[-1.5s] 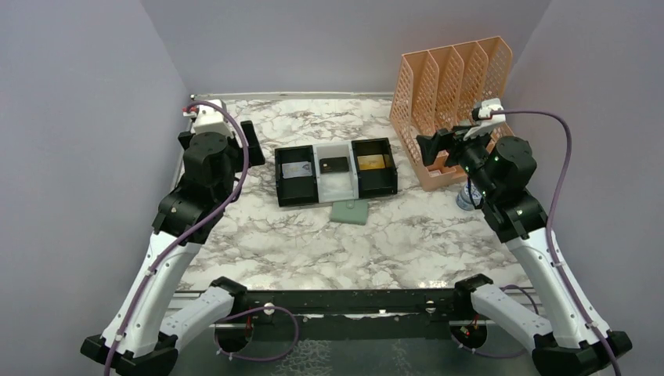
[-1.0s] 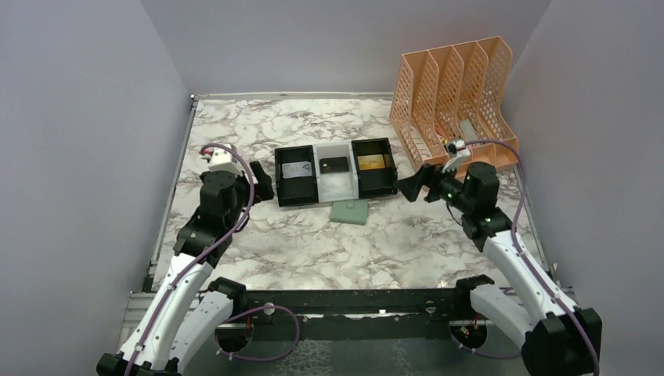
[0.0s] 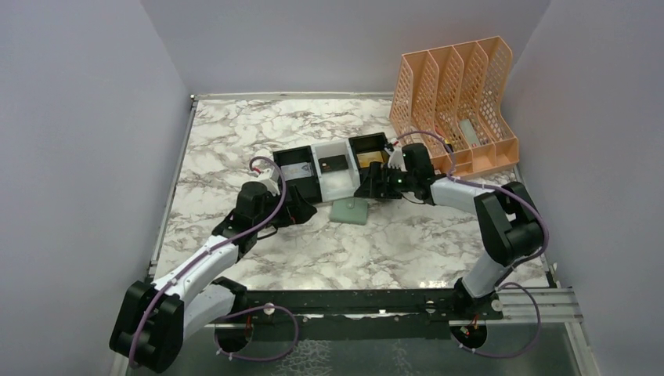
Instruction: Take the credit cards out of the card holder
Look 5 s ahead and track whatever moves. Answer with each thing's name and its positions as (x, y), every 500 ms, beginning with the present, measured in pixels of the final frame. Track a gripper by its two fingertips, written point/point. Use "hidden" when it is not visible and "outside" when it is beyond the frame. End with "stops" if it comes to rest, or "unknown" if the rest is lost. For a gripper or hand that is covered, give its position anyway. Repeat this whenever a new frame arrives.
green card holder: (350, 212) (349, 214) (347, 216) (347, 221) (347, 222) (347, 222) (349, 226) stops
robot's left gripper: (293, 212)/(316, 209) (298, 213)/(318, 210) (299, 214)/(316, 210) (294, 211)/(310, 205) (290, 208)/(308, 201) (284, 209)/(304, 203) (310, 229)/(330, 228) (329, 231)/(348, 230) (324, 231)/(343, 229) (325, 230)/(343, 228) (332, 228)/(349, 226)
robot's right gripper: (355, 194)/(374, 195) (349, 199)/(366, 197) (359, 216)/(365, 214) (357, 229)/(366, 226) (348, 217)/(357, 213) (344, 218)/(352, 214) (350, 219)/(353, 218) (354, 224)/(359, 222) (355, 229)/(363, 225) (354, 225)/(359, 222) (353, 225)/(357, 223)

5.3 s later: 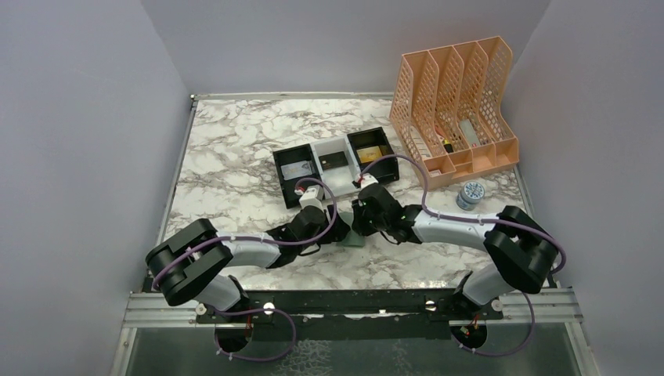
green card holder: (352, 230) (351, 231) (351, 233) (351, 233) (352, 232) (353, 232) (354, 232) (354, 231) (350, 230) (330, 232) (336, 231)
robot's left gripper: (333, 228)/(349, 227) (339, 226)/(352, 226) (339, 227)/(353, 227) (339, 227)/(353, 227) (330, 230)/(343, 230) (329, 231)/(341, 230) (327, 231)/(340, 231) (324, 231)/(339, 230) (310, 225)/(335, 224) (284, 216)/(310, 213) (288, 226)/(314, 226)
robot's right gripper: (353, 226)/(357, 225) (356, 226)/(358, 225) (363, 224)/(367, 222) (363, 231)/(374, 228) (351, 230)/(365, 225) (358, 228)/(370, 224) (367, 223)/(372, 221) (371, 228)/(375, 227) (367, 221)/(368, 220) (329, 221)/(330, 221) (339, 218)/(340, 218)

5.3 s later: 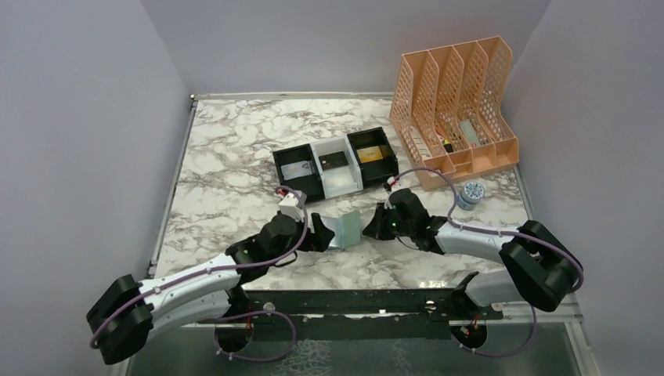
robot's left gripper: (312, 229)/(333, 232) (327, 227)/(344, 230) (346, 234)/(356, 237) (351, 237)/(361, 240) (343, 238)/(356, 242) (321, 230)/(338, 233) (321, 231)/(337, 234) (314, 231)/(332, 235) (321, 231)/(337, 235) (327, 230)/(343, 234) (335, 231)/(348, 234)
robot's right gripper: (364, 231)/(366, 231) (367, 235)/(368, 235) (366, 231)/(370, 230) (359, 211)/(366, 210) (350, 230)/(353, 229) stops

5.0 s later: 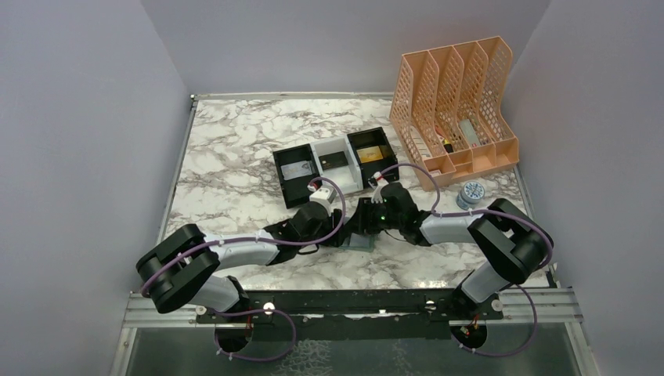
robot's left gripper: (335, 231)/(348, 234) (333, 231)/(349, 235) (327, 231)/(345, 234) (334, 232)/(343, 234) (338, 233)/(351, 236) (353, 234)/(368, 239) (350, 235)/(366, 241) (333, 224)/(350, 228) (343, 214)/(362, 218) (344, 228)/(357, 230) (346, 228)/(357, 229)
robot's right gripper: (345, 227)/(353, 227) (350, 226)/(352, 226) (347, 223)/(348, 223) (347, 223)/(348, 222) (358, 220)/(366, 219) (376, 216)/(388, 217) (375, 217)/(386, 218) (366, 218)/(373, 218) (365, 219)/(368, 219) stops

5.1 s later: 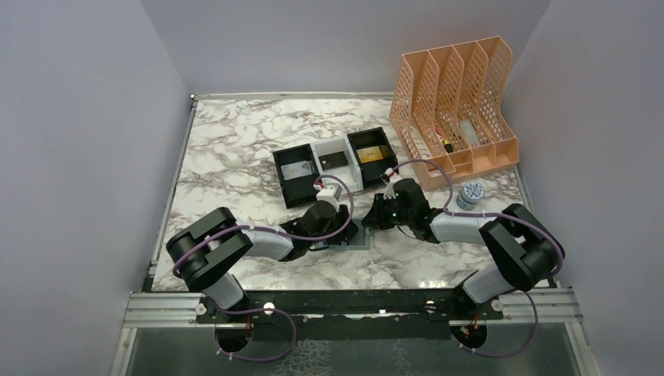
robot's left gripper: (348, 227)/(357, 228) (349, 227)/(354, 228) (350, 230)/(350, 230) (349, 230)/(350, 230) (348, 232)/(353, 232) (344, 236)/(352, 237) (347, 236)/(355, 237) (348, 238)/(352, 238) (348, 239)/(348, 239) stops
robot's right gripper: (363, 222)/(366, 221) (363, 222)/(366, 221) (363, 222)/(365, 221) (368, 227)/(371, 227) (365, 235)/(369, 234) (364, 235)/(367, 234) (364, 234)/(367, 234) (364, 234)/(366, 234) (365, 234)/(367, 234) (366, 235)/(368, 235) (357, 241)/(360, 240)

